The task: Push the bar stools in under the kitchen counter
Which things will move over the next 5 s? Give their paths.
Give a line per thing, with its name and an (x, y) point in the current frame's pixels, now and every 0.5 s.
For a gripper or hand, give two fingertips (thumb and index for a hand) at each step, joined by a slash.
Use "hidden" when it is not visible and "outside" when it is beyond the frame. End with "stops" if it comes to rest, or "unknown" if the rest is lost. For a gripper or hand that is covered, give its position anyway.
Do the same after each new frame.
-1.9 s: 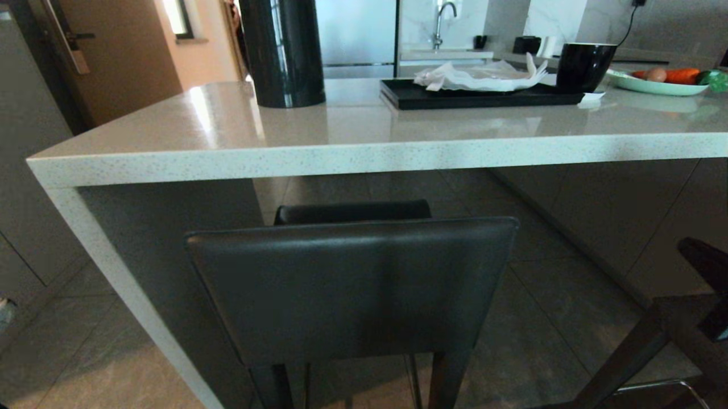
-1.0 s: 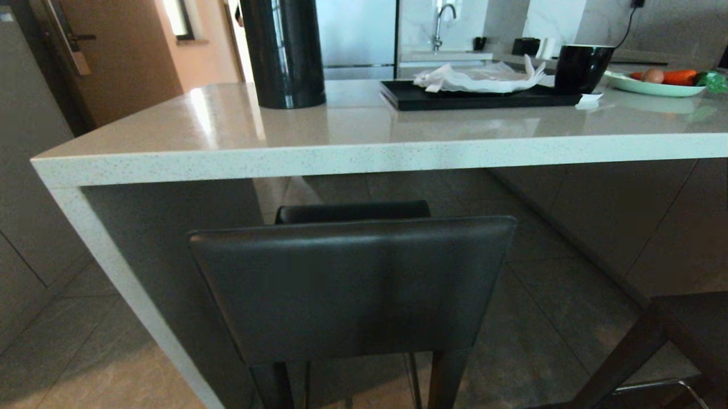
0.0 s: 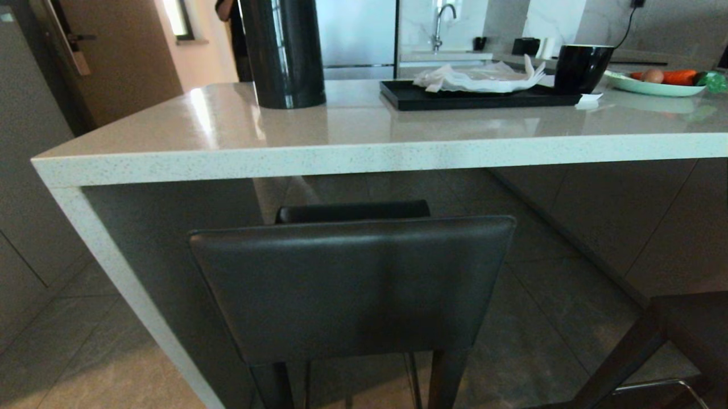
dark leather bar stool: (694, 364) (685, 343) (677, 323) (665, 303) (650, 286) (646, 284) (631, 287) (614, 290) (597, 293) (572, 296) (528, 299)
hand on the left: outside outside outside (137, 11)/(132, 19) (86, 4)/(78, 11) (27, 5)/(19, 13) outside outside outside outside outside
hand on the right: outside outside outside (207, 36)/(218, 49) (209, 63)/(218, 71) (89, 13)/(106, 40) (3, 23)/(15, 43) outside outside outside outside

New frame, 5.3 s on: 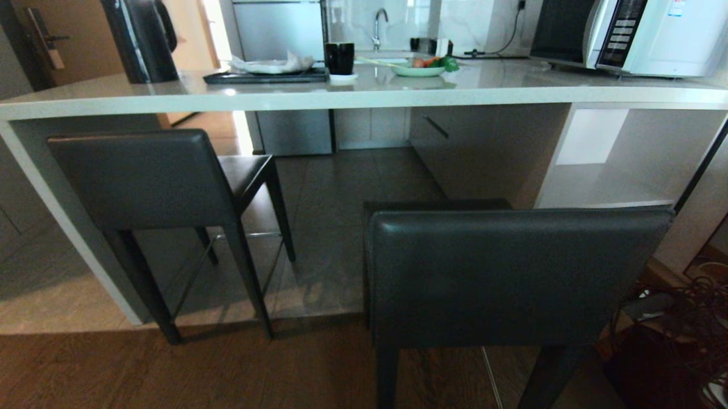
dark leather bar stool: (497, 301) (433, 302) (372, 302) (357, 304) (358, 314) (359, 324) (359, 324) (359, 324) (360, 323) (360, 317) (361, 311)
robot's left gripper: outside outside outside outside outside outside outside (77, 288)/(79, 289) (175, 282)/(177, 283) (215, 277)/(217, 277) (229, 275)/(231, 275)
robot's right gripper: outside outside outside outside outside outside outside (673, 253)/(674, 253) (535, 237)/(536, 237) (508, 251)/(509, 250) (487, 244)/(489, 243)

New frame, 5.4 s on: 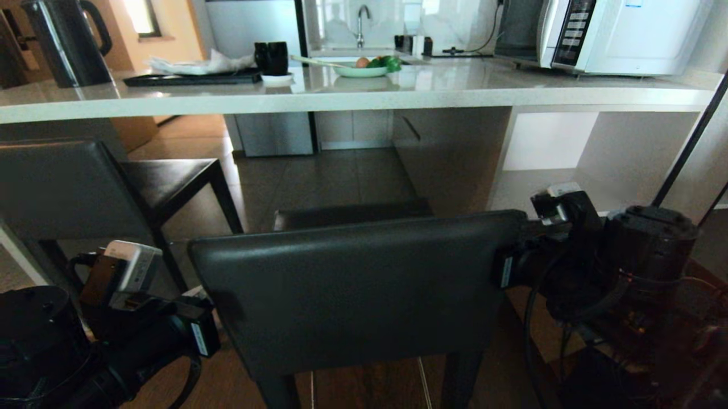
dark leather bar stool: (362, 307) (366, 295) (367, 288) (361, 281) (363, 284) (369, 284) (373, 281) stops
hand on the right: outside outside outside outside outside outside outside outside (42, 82)/(56, 82) (146, 67)/(154, 69) (170, 62)/(175, 66)
robot's left gripper: (252, 284)/(253, 285) (277, 269)/(278, 269) (279, 247)/(280, 247) (267, 237)/(268, 237) (275, 248)/(277, 249) (277, 247)/(279, 248) (292, 241)/(294, 241) (289, 246)/(290, 247) (291, 237)/(293, 238) stops
robot's right gripper: (467, 220)/(468, 220) (450, 215)/(451, 215) (450, 221)/(451, 221) (437, 207)/(437, 206) (441, 214)/(442, 213) (444, 222)/(445, 221) (447, 229)/(448, 228) (440, 212)/(441, 211) (442, 215)/(443, 214) stops

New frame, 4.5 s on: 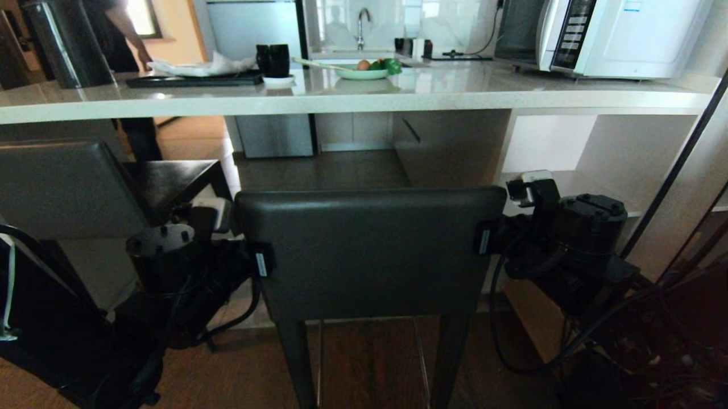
dark leather bar stool: (371, 274) (372, 275) (372, 275) (372, 275) (372, 276) (372, 278) (374, 285) (373, 292) (371, 287) (370, 279) (369, 278)
hand on the right: (144, 67)/(152, 69) (170, 62)/(175, 65) (172, 67)/(177, 72) outside outside outside outside outside outside outside outside
robot's left gripper: (292, 237)/(293, 237) (291, 239)/(293, 239) (291, 238)/(293, 239) (291, 239)/(293, 239) (291, 239)/(293, 239) (291, 240)/(292, 240) (281, 247)/(283, 248) (252, 250)/(254, 250) (266, 236)/(268, 236) (258, 224)/(260, 224) (218, 211)/(220, 211)
robot's right gripper: (444, 216)/(445, 216) (444, 217)/(444, 216) (443, 217)/(444, 217) (444, 218)/(444, 217) (445, 220)/(446, 220) (447, 222)/(448, 222) (458, 227)/(459, 227) (484, 223)/(485, 223) (474, 209)/(475, 208) (465, 203)/(466, 203) (510, 189)/(511, 189)

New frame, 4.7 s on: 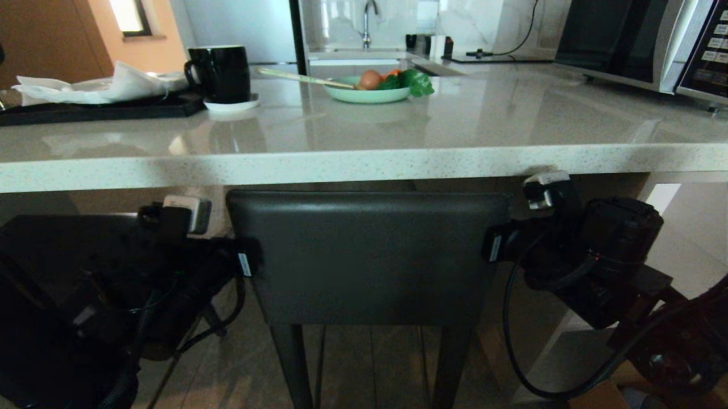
dark leather bar stool: (369, 278) (369, 278) (369, 278) (369, 278) (369, 278) (369, 278) (369, 278) (369, 278) (369, 278) (370, 272) (373, 259)
robot's left gripper: (241, 216)/(242, 216) (206, 214)/(208, 214) (159, 212)/(162, 212) outside outside outside outside outside outside stops
robot's right gripper: (485, 196)/(487, 196) (523, 188)/(524, 188) (572, 191)/(573, 191) outside outside outside outside outside outside stops

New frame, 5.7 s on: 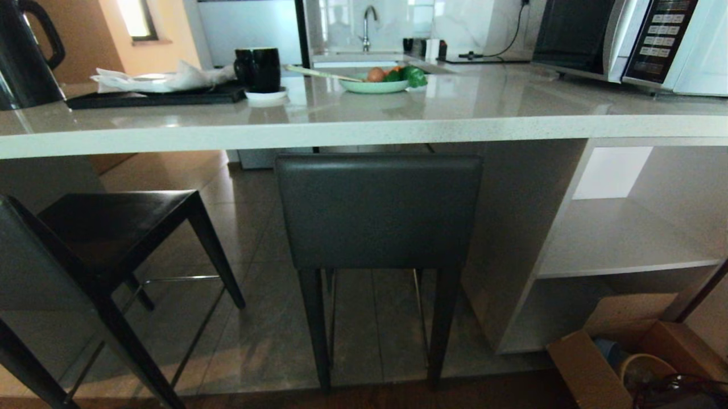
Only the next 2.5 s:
dark leather bar stool: (378, 241) (412, 241) (446, 241) (460, 244) (456, 260) (453, 276)

